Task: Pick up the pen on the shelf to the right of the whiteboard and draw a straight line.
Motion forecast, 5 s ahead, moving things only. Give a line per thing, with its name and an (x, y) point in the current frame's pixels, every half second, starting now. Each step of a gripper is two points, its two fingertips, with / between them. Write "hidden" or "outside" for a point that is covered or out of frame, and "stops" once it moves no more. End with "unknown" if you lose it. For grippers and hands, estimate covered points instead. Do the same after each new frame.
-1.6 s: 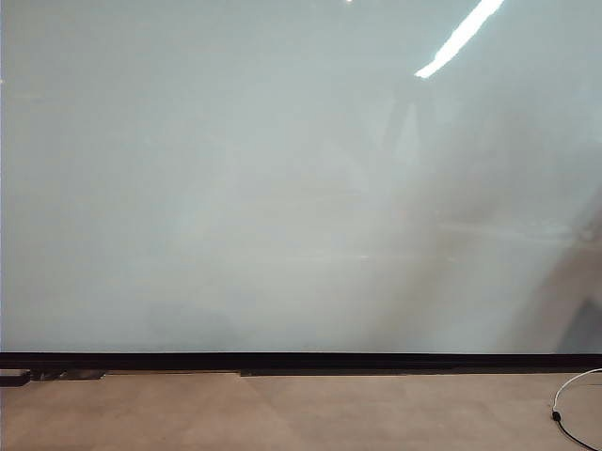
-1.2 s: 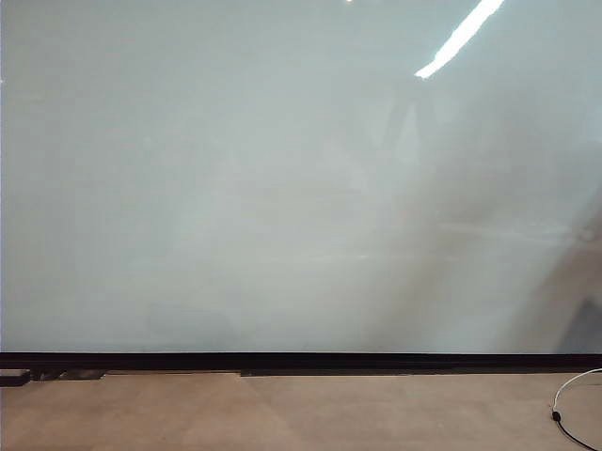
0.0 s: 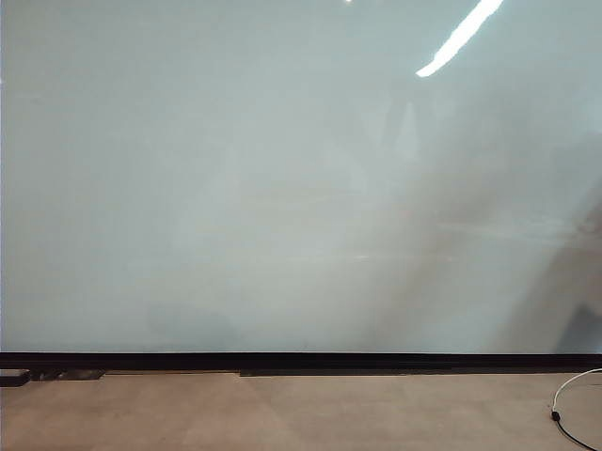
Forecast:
white marker pen: hidden hidden hidden (477, 153) (301, 184) (270, 194) (275, 197) (273, 199) (271, 200) (290, 202) (337, 202)
robot's right gripper: outside outside outside (490, 140)/(497, 141) (295, 178)/(301, 179) (276, 197)/(282, 198) (291, 197)/(295, 199) (285, 197)/(289, 198) (289, 201)/(294, 202) (298, 195)/(303, 196) (350, 204)/(355, 205)

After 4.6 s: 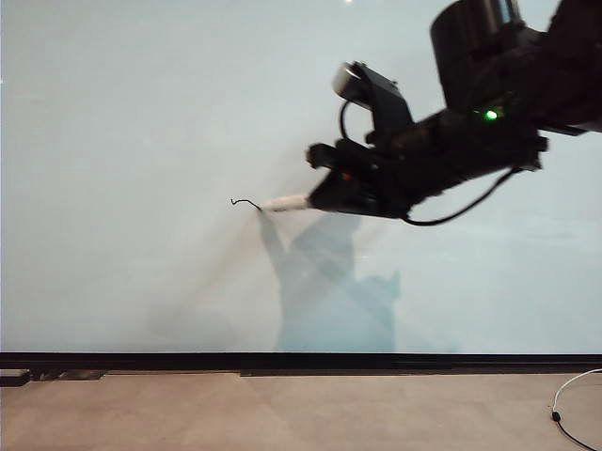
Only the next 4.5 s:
white marker pen: (296, 202) (356, 200) (448, 188) (498, 179) (542, 128) hidden hidden hidden hidden hidden
robot's right gripper: (313, 203)/(318, 204) (367, 198)/(373, 199) (469, 183)/(475, 183) (517, 182)/(523, 182) (569, 117)/(576, 118) outside outside outside outside outside

